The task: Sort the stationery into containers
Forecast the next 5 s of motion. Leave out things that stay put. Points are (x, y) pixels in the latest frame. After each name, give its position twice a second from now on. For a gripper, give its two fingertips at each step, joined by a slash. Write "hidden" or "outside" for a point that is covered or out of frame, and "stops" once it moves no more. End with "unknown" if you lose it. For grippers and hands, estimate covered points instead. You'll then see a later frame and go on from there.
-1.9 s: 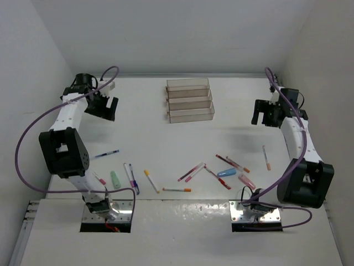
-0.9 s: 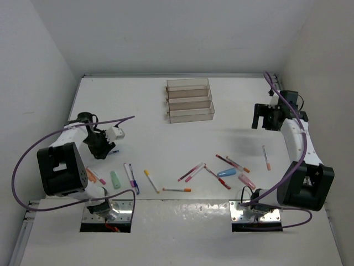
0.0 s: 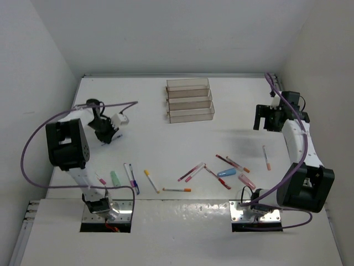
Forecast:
blue gel pen: (112, 140) (149, 72) hidden hidden (184, 90) stops
robot's left gripper: (109, 142)/(110, 143) (145, 74)/(146, 75) (174, 69)/(175, 71) (184, 74)/(185, 75) (181, 79)/(184, 84) (178, 76)/(183, 82) (138, 79)/(145, 83) (115, 92)/(123, 94) (113, 109)/(120, 113) (114, 119)/(120, 125) (114, 120)/(120, 125)
robot's right gripper: (255, 127)/(275, 129) (256, 127)/(276, 129) (256, 127)/(276, 129) (256, 130)/(277, 132) (256, 131)/(277, 133) (252, 132)/(270, 133) (207, 140)/(209, 136) (184, 149)/(184, 144) (182, 163)/(181, 157) (188, 168)/(187, 163) (192, 172)/(190, 167)

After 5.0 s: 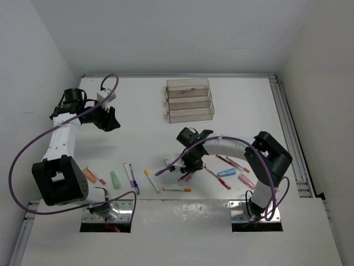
dark pink gel pen: (190, 172) (188, 169) (189, 123) (194, 83) (195, 75) (195, 79) (192, 82) (189, 89) (189, 90) stops
robot's left gripper: (114, 120)/(120, 125) (113, 119)/(119, 124) (116, 113)/(122, 117) (121, 103)/(127, 106) (117, 97)/(124, 100) (115, 103)/(122, 105) (114, 106)/(121, 109) (113, 105)/(120, 108) (114, 108)/(120, 113) (137, 159)/(134, 166) (137, 166)/(133, 170)
robot's right gripper: (192, 172)/(190, 167) (192, 169)/(191, 167) (180, 132)/(180, 131) (193, 83)/(193, 83) (194, 74)/(194, 74) (194, 80)/(194, 80) (190, 80)/(190, 80) (189, 81)/(190, 83) (187, 82)/(189, 86) (200, 93)/(203, 95) (211, 104)/(214, 105)

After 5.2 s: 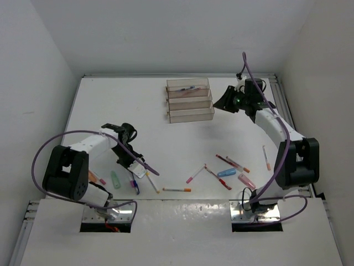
blue grip ballpoint pen: (134, 179) (134, 179) (135, 179) (141, 175) (146, 168) (164, 114) (176, 68) (178, 65) (175, 63) (175, 66) (180, 73)
robot's left gripper: (136, 166)/(133, 170) (134, 166)/(131, 170) (135, 165)/(132, 168) (135, 165)/(133, 166) (136, 161)/(135, 162) (152, 114)/(152, 116) (171, 86)/(172, 87) (178, 84)/(178, 84) (171, 79)/(172, 80) (173, 84)/(173, 85) (177, 91)/(177, 92)
robot's right gripper: (214, 105)/(217, 106) (217, 106)/(220, 108) (218, 107)/(221, 109) (220, 108)/(223, 109) (219, 108)/(223, 109) (219, 105)/(222, 106) (198, 83)/(203, 84) (178, 61)/(182, 63) (184, 69)/(188, 71) (178, 66)/(183, 67) (177, 65)/(178, 65)

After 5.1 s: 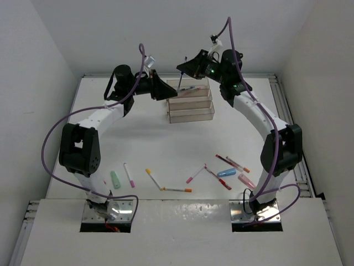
blue grip ballpoint pen: (182, 75) (189, 76) (190, 80) (187, 88) stops
red grip ballpoint pen: (218, 178) (218, 178) (218, 178) (218, 178) (218, 178) (218, 178) (218, 178) (218, 178) (217, 176) (216, 172) (200, 131)
robot's left gripper: (176, 90)/(177, 93) (143, 83)/(151, 87) (129, 91)/(140, 95) (126, 95)/(137, 98) (128, 97)/(137, 102) (128, 103)/(137, 109) (128, 106)/(137, 112) (123, 115)/(132, 119) (122, 114)/(130, 117) (122, 114)/(131, 117) (122, 105)/(130, 109)
robot's right gripper: (178, 66)/(179, 67) (186, 63)/(187, 62) (183, 78)/(184, 76) (180, 80)/(183, 73) (198, 91)/(202, 87) (216, 170)/(217, 167) (215, 173)/(217, 170) (213, 174)/(215, 171) (212, 175)/(213, 174) (210, 169)/(211, 169) (196, 124)/(197, 124)

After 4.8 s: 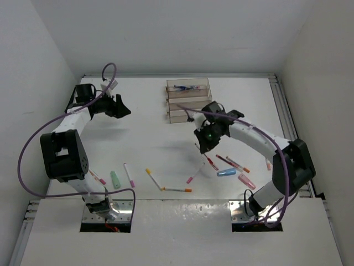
red grip ballpoint pen: (207, 157) (190, 90) (190, 65) (190, 77) (192, 87) (192, 93) stops
robot's left gripper: (123, 108)/(131, 112) (117, 104)/(125, 107) (109, 106)/(117, 107) (107, 106)/(116, 106) (107, 105)/(115, 105) (107, 99)/(115, 99) (110, 100)/(118, 103) (113, 101)/(121, 103) stops
robot's right gripper: (202, 152)/(203, 151) (193, 83)/(193, 83) (197, 62)/(197, 63) (197, 76)/(197, 77) (197, 83)/(197, 86) (193, 81)/(194, 82) (218, 123)/(218, 122) (225, 161)/(226, 160) (228, 163)/(228, 162) stops

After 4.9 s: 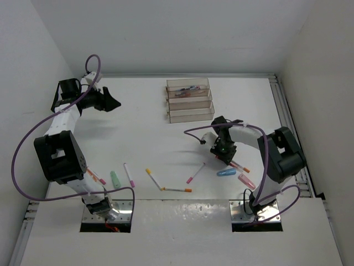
red gel pen: (229, 163) (221, 156) (193, 96) (185, 76) (189, 80) (189, 90) stops
salmon-capped marker: hidden hidden hidden (267, 158) (267, 158) (267, 158) (267, 158) (267, 158) (267, 158) (265, 156) (261, 153)
robot's left gripper: (113, 100)/(121, 103) (112, 101)/(121, 104) (113, 98)/(121, 101) (112, 101)/(121, 104) (109, 105)/(119, 109) (109, 104)/(119, 108) (114, 104)/(123, 107) (119, 103)/(127, 107) stops
robot's right gripper: (227, 164)/(228, 162) (220, 155)/(220, 154) (190, 89)/(190, 89) (184, 73)/(185, 73) (193, 80)/(193, 81) (186, 76)/(190, 82) (221, 82)/(227, 81) (264, 146)/(267, 145) (267, 156)/(272, 155) (265, 158)/(270, 157) (265, 157)/(266, 157)

